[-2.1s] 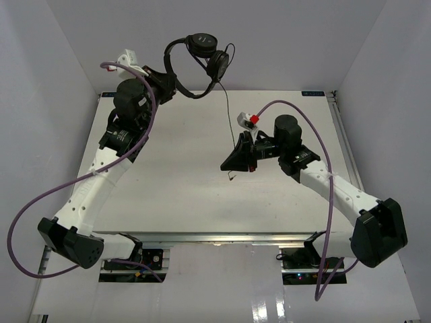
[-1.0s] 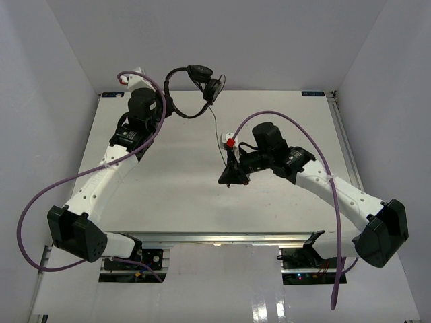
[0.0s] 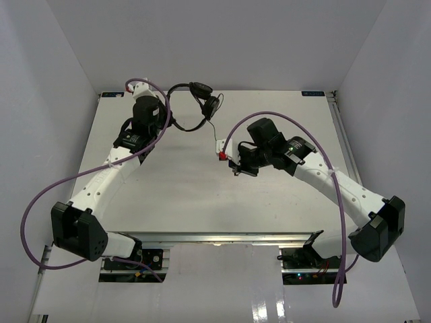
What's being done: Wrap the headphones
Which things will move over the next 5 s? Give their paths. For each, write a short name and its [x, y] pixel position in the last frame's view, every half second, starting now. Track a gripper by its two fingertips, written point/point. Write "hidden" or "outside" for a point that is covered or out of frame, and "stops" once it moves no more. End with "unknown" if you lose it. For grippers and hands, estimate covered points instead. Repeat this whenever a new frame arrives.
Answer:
black wired headphones: [195, 104] [204, 122] [215, 143] [221, 155] [221, 149] [222, 132] [220, 120] [218, 113] [219, 108] [236, 114] [241, 132]
robot's left gripper: [170, 112]/[170, 112] [179, 129]/[179, 129] [196, 144]/[197, 144] [202, 153]/[203, 153] [197, 148]/[197, 148] [200, 132]/[201, 132] [199, 127]/[199, 127] [195, 121]/[196, 121] [200, 119]/[201, 118] [216, 119]/[216, 119] [223, 136]/[223, 137]
robot's right gripper: [232, 171]/[232, 171] [233, 156]/[233, 156] [235, 143]/[235, 143] [237, 134]/[237, 134] [242, 148]/[242, 148] [245, 161]/[245, 161] [250, 167]/[250, 167] [258, 167]/[258, 167] [263, 167]/[263, 167] [254, 148]/[254, 148] [260, 134]/[260, 134]

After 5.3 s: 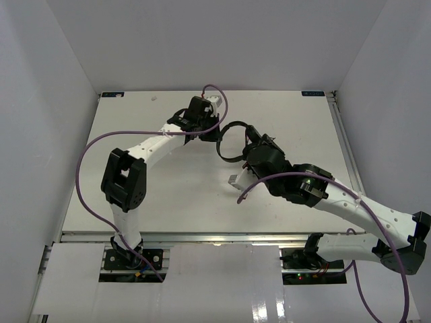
black wired headphones: [242, 141] [249, 142] [255, 142] [256, 141] [251, 139] [250, 142] [250, 148] [247, 157] [244, 163] [240, 163] [237, 160]
robot's left gripper: [221, 139]/[222, 139] [229, 142]/[230, 142] [236, 142]/[237, 142] [239, 143]/[239, 143] [234, 142]/[234, 142] [235, 144]/[235, 144] [236, 150]/[237, 150] [236, 158]/[237, 158] [232, 159]/[233, 159] [223, 158]/[223, 158] [221, 152]/[222, 152]
robot's right gripper: [263, 136]/[263, 136] [247, 138]/[247, 138] [237, 149]/[237, 149] [230, 166]/[230, 166] [223, 171]/[223, 170] [214, 168]/[214, 168] [217, 132]/[217, 132] [240, 107]/[240, 107] [253, 105]/[253, 105] [256, 119]/[256, 119] [243, 135]/[243, 135]

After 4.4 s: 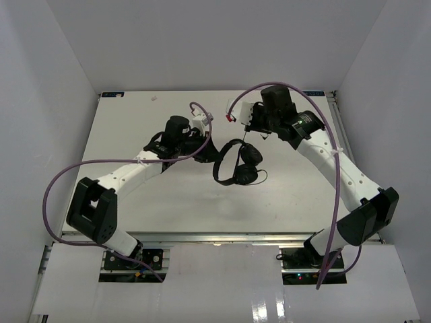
black wired headphones: [240, 164] [238, 161] [229, 152] [224, 144] [220, 139] [220, 139] [217, 135] [214, 133] [216, 131] stops
robot's left gripper: [223, 158]/[223, 158] [221, 152]/[222, 152] [211, 141]/[211, 141] [203, 140]/[204, 140] [201, 136]/[201, 136] [201, 143]/[201, 143] [198, 142]/[199, 142] [193, 142]/[193, 142] [194, 140]/[203, 136] [184, 137]/[203, 133] [174, 163]/[191, 171]
robot's right gripper: [256, 119]/[256, 119] [243, 135]/[243, 135] [234, 148]/[234, 148] [236, 144]/[236, 144] [229, 153]/[229, 153] [222, 155]/[222, 155] [222, 158]/[222, 158] [233, 160]/[234, 161] [248, 162]/[252, 158] [263, 173]/[273, 159] [282, 173]/[301, 160]

